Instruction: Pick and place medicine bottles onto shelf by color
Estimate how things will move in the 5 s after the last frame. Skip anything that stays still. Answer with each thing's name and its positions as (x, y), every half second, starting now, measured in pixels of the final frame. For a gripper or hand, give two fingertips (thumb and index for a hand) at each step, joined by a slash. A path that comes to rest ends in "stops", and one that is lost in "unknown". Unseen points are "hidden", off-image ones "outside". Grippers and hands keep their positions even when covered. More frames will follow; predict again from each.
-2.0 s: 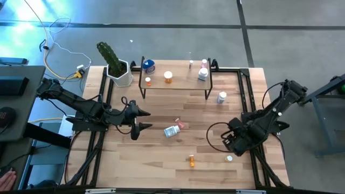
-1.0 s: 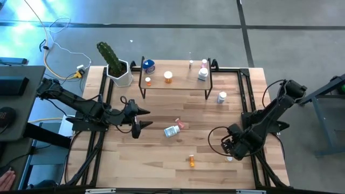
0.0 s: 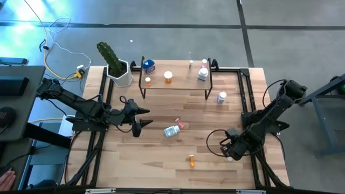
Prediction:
small white bottle: hidden (212, 137) (205, 124) (200, 93) (202, 64) (196, 64) hidden hidden hidden hidden hidden
human hand: (10, 171)/(15, 172) (4, 170)/(13, 171) (2, 167)/(8, 167) outside outside outside outside outside outside outside outside
robot's left gripper: (150, 112)/(153, 121) (150, 107)/(154, 116) (150, 102)/(154, 111) (148, 100)/(152, 108) (148, 98)/(152, 106) (148, 98)/(152, 106) (148, 98)/(152, 106) (148, 98)/(152, 106) (148, 99)/(152, 107) (151, 105)/(154, 113) (151, 105)/(154, 114)
robot's right gripper: (228, 149)/(232, 147) (219, 142)/(223, 141) (205, 123)/(208, 122) (199, 94)/(202, 93) (203, 62)/(206, 60) (196, 68)/(199, 65) (191, 81)/(193, 77) (190, 83)/(192, 80) (191, 84)/(193, 80) (191, 85)/(193, 81) (190, 81)/(193, 76)

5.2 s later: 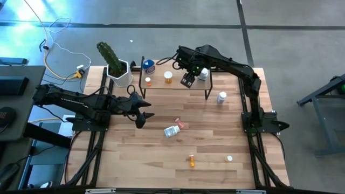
robot's left gripper: (151, 106)/(154, 114) (151, 110)/(153, 120) (142, 118)/(145, 127) (142, 119)/(144, 129) (142, 118)/(144, 128) (142, 118)/(144, 128) (142, 118)/(144, 128) (142, 117)/(145, 127) (142, 117)/(145, 126) (142, 114)/(146, 122) (142, 110)/(147, 117)
robot's right gripper: (188, 79)/(192, 73) (188, 74)/(192, 68) (190, 82)/(195, 75) (204, 95)/(209, 89) (218, 105)/(225, 101) (227, 99)/(233, 97) (229, 89)/(236, 86) (229, 83)/(236, 79) (224, 85)/(230, 81) (224, 92)/(229, 88) (222, 95)/(227, 91)

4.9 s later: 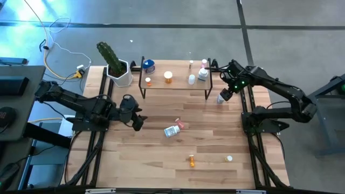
large white bottle with blue label: (222, 98) (222, 98) (222, 98) (222, 98) (222, 98) (223, 98) (224, 98) (226, 99) (223, 106) (207, 112) (187, 114)
robot's left gripper: (142, 110)/(147, 117) (142, 108)/(147, 115) (142, 108)/(147, 115) (142, 108)/(147, 115) (142, 108)/(147, 115) (142, 108)/(147, 115) (142, 108)/(147, 115) (142, 108)/(147, 115) (142, 108)/(148, 115) (146, 113)/(150, 121) (153, 117)/(154, 124)
robot's right gripper: (222, 96)/(227, 91) (222, 93)/(227, 90) (222, 89)/(230, 89) (222, 90)/(229, 91) (219, 94)/(227, 94) (220, 95)/(228, 95) (222, 96)/(227, 95) (226, 98)/(231, 97) (224, 103)/(229, 103) (208, 110)/(212, 109) (188, 112)/(190, 111)

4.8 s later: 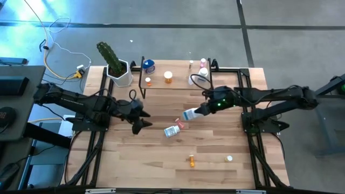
large white bottle with blue label: (192, 114) (178, 114) (178, 124) (177, 129) (176, 130) (176, 130) (176, 129) (178, 126) (181, 114) (182, 98) (179, 80)
human hand: outside outside outside outside (12, 185)/(1, 168) (11, 182)/(5, 167) (11, 180)/(8, 167) stops
robot's left gripper: (150, 116)/(152, 124) (156, 114)/(156, 120) (163, 114)/(163, 118) (172, 123)/(171, 128) (174, 131)/(173, 135) (174, 131)/(173, 135) (174, 132)/(173, 134) (175, 128)/(174, 131) (178, 119)/(178, 122) (181, 97)/(183, 101) (178, 78)/(180, 83)
robot's right gripper: (195, 111)/(198, 111) (184, 112)/(185, 110) (184, 121)/(185, 119) (182, 127)/(183, 125) (182, 127)/(182, 125) (182, 127)/(182, 125) (181, 126)/(182, 124) (181, 116)/(182, 113) (188, 91)/(188, 87) (195, 71)/(194, 66) (186, 66)/(187, 59)

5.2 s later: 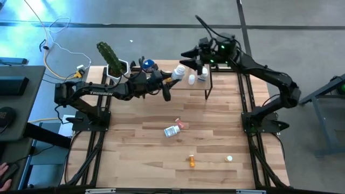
large white bottle with blue label: (178, 73) (173, 65) (172, 65) (171, 64) (172, 64) (172, 64) (174, 64) (176, 65) (179, 65) stops
robot's left gripper: (176, 74)/(179, 79) (172, 66)/(175, 71) (170, 64)/(174, 68) (170, 64)/(174, 68) (170, 64)/(174, 69) (170, 64)/(174, 69) (167, 63)/(173, 70) (159, 61)/(165, 68) (156, 66)/(162, 73) (156, 67)/(162, 74) (158, 69)/(163, 76)
robot's right gripper: (180, 61)/(181, 55) (176, 52)/(180, 47) (172, 55)/(176, 52) (172, 60)/(177, 56) (172, 61)/(175, 58) (172, 61)/(175, 59) (174, 57)/(178, 55) (175, 58)/(178, 56) (176, 65)/(180, 62) (176, 67)/(180, 63) (175, 63)/(181, 58)

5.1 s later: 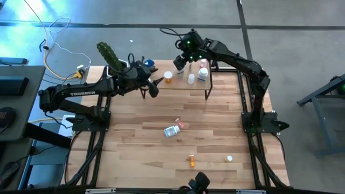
robot's left gripper: (158, 70)/(163, 78) (160, 82)/(164, 90) (163, 102)/(165, 111) (159, 117)/(161, 125) stops
robot's right gripper: (175, 61)/(181, 56) (180, 65)/(185, 59) (188, 77)/(191, 69) (199, 98)/(201, 90) (214, 123)/(218, 118) (224, 141)/(226, 134) (232, 153)/(233, 144) (232, 162)/(232, 152) (229, 162)/(229, 153) (229, 160)/(229, 156) (227, 160)/(228, 156)

